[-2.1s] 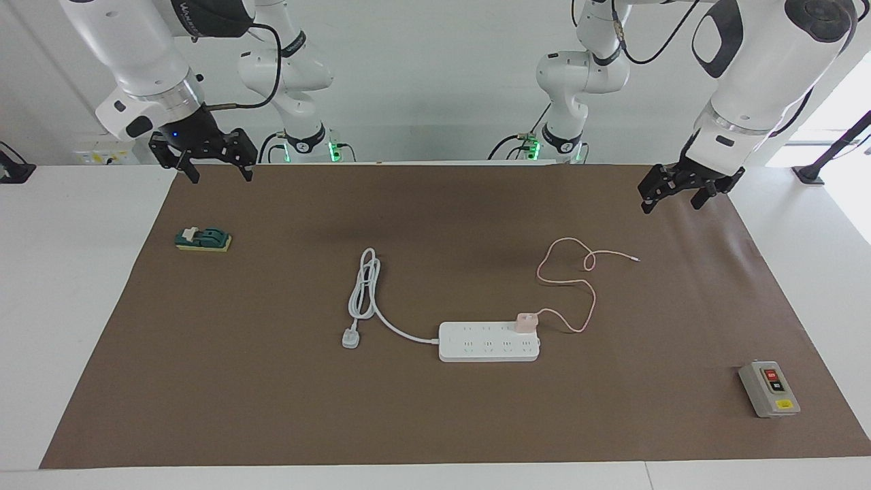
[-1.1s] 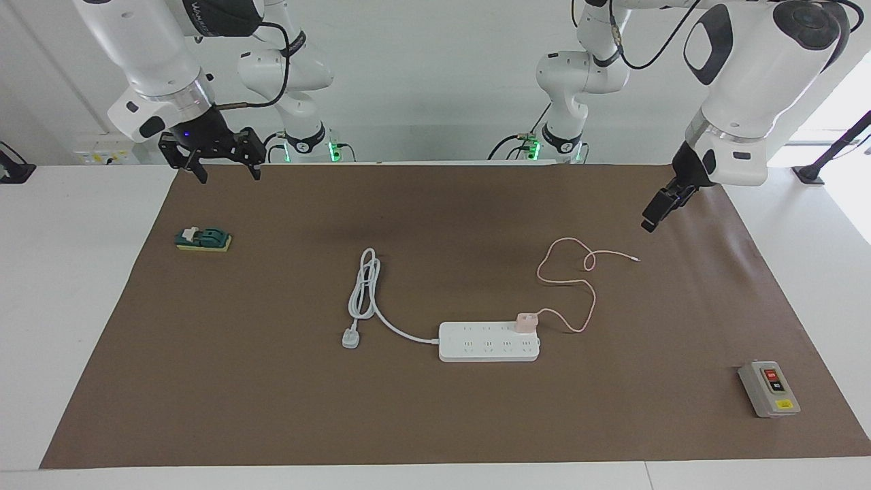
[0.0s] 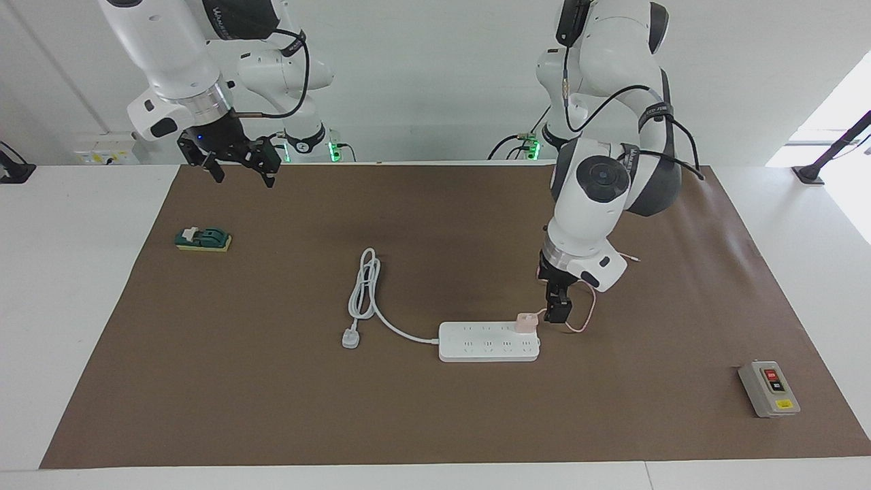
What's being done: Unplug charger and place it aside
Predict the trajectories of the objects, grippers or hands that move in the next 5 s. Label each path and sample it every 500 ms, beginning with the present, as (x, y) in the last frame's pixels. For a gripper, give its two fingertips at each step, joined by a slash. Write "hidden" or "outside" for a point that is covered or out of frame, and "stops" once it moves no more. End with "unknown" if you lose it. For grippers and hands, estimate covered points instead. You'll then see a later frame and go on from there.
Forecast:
robot's left gripper: (552, 318)/(546, 280) (541, 333)/(534, 296) (538, 343)/(531, 306) (536, 342)/(530, 308) (530, 337)/(525, 310) (523, 325)/(523, 322) stops
robot's right gripper: (222, 179)/(269, 183) (307, 176)/(330, 202) (399, 217)/(411, 251) (425, 268)/(431, 306) (443, 300)/(448, 337) (449, 323)/(453, 360) (455, 321)/(461, 357) stops

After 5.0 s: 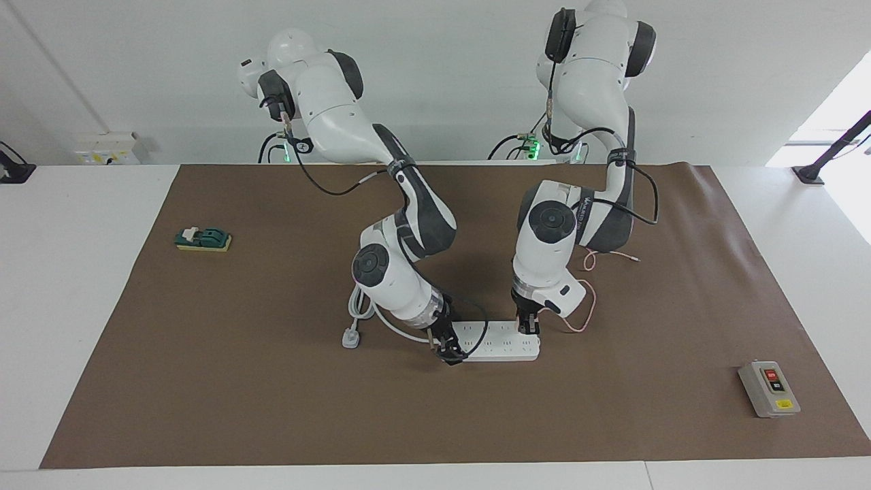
pink charger with cable: (527, 323) (527, 323) (528, 321) (549, 300) (588, 276) (638, 249) (626, 267) (629, 279) stops
robot's left gripper: (524, 324)/(524, 323) (524, 324)/(524, 323) (526, 323)/(526, 322) (553, 294)/(552, 293) (575, 281)/(575, 280) (645, 234)/(645, 234) (627, 256)/(632, 256) (634, 244)/(666, 242) (698, 193)/(733, 182) (707, 194)/(741, 180) (692, 189)/(730, 178)
robot's right gripper: (457, 322)/(463, 357) (458, 324)/(463, 357) (458, 324)/(463, 357) (458, 324)/(463, 357) (456, 323)/(462, 359) (423, 303)/(434, 339) (332, 270)/(364, 294) (255, 232)/(301, 242) (227, 190)/(275, 195) (222, 179)/(270, 179) (217, 190)/(266, 188)

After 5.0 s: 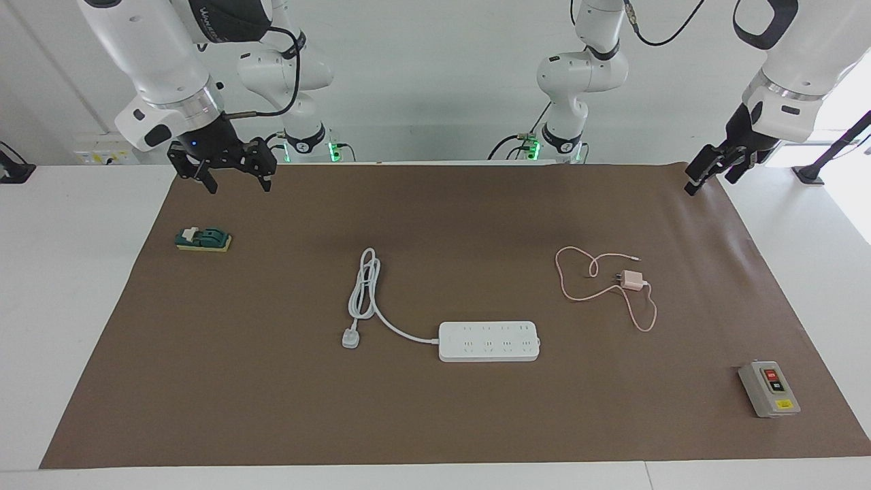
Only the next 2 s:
robot's left gripper: (693, 191)/(730, 179) (685, 186)/(725, 177) (676, 182)/(722, 182) stops
robot's right gripper: (216, 189)/(266, 187) (213, 193)/(262, 191) (209, 192)/(258, 189) (202, 192)/(252, 190) (185, 192)/(235, 192)

